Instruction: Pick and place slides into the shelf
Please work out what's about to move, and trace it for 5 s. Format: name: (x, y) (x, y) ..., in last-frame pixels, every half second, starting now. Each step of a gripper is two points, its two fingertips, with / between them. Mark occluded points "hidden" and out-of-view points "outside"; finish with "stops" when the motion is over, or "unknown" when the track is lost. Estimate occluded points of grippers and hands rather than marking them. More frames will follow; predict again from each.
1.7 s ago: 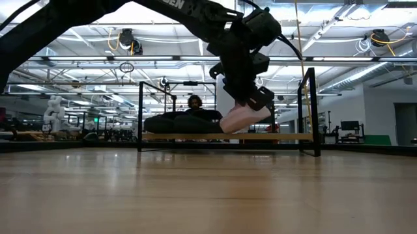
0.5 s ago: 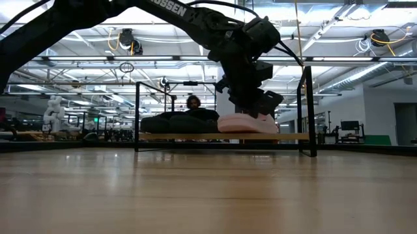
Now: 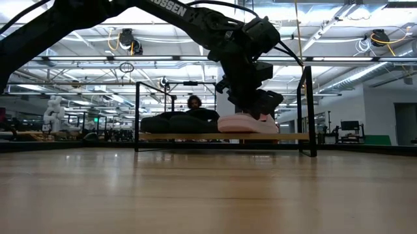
robot's left gripper: (251, 114)/(258, 118) (247, 112)/(253, 116) (245, 110)/(249, 113) (245, 110)/(249, 113) (248, 112)/(253, 116) (248, 107)/(257, 113) (244, 103)/(252, 110) (223, 43)/(232, 48) (202, 5)/(211, 4) outside outside

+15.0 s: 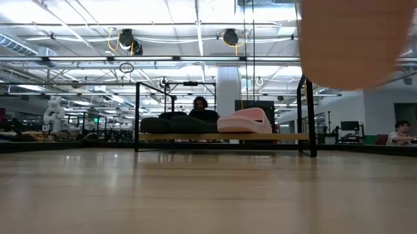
pink slide sandal: (354, 31) (305, 42) (266, 55) (273, 74) (279, 93) (282, 94) (274, 97) (268, 99) (268, 96) (277, 90) (285, 91)
robot's right gripper: outside (283, 14)/(283, 14) (273, 56)/(273, 56) (283, 74)/(283, 74) (285, 83)/(285, 83) (290, 84)/(290, 84) (283, 88)/(283, 88) (273, 92)/(273, 92) (278, 87)/(278, 87) (287, 82)/(287, 82) (296, 82)/(296, 82)

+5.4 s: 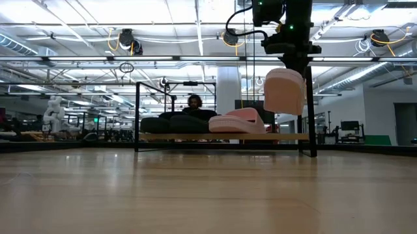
pink slide sandal: (238, 122) (243, 122) (244, 122) (245, 122) (246, 122) stops
pink slide sandal: (284, 92) (287, 103) (287, 105) (289, 105) (290, 105) (292, 105) (293, 106) (294, 109) (298, 109) (298, 111) (298, 115)
wooden shelf with black frame: (225, 126) (231, 126) (232, 126) (233, 126) (234, 126) (236, 126) stops
robot's right gripper: (295, 83)/(295, 83) (299, 94)/(299, 94) (300, 94)/(300, 94) (302, 99)/(302, 99) (304, 97)/(304, 97) (300, 92)/(300, 92) (303, 95)/(303, 95) (306, 95)/(306, 95) (306, 96)/(306, 96) (304, 96)/(304, 96) (302, 97)/(303, 96)

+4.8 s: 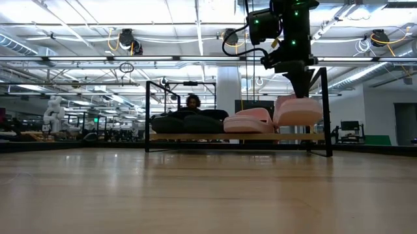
pink slide sandal: (298, 111) (299, 121) stops
robot's left gripper: outside outside outside outside outside outside outside outside (77, 1)/outside (76, 16)/outside (76, 32)/(55, 14)
robot's right gripper: (303, 97)/(303, 96) (300, 98)/(302, 96) (284, 97)/(287, 96) (248, 50)/(251, 52) outside outside outside outside outside (359, 0)/(348, 13) outside/(371, 2)

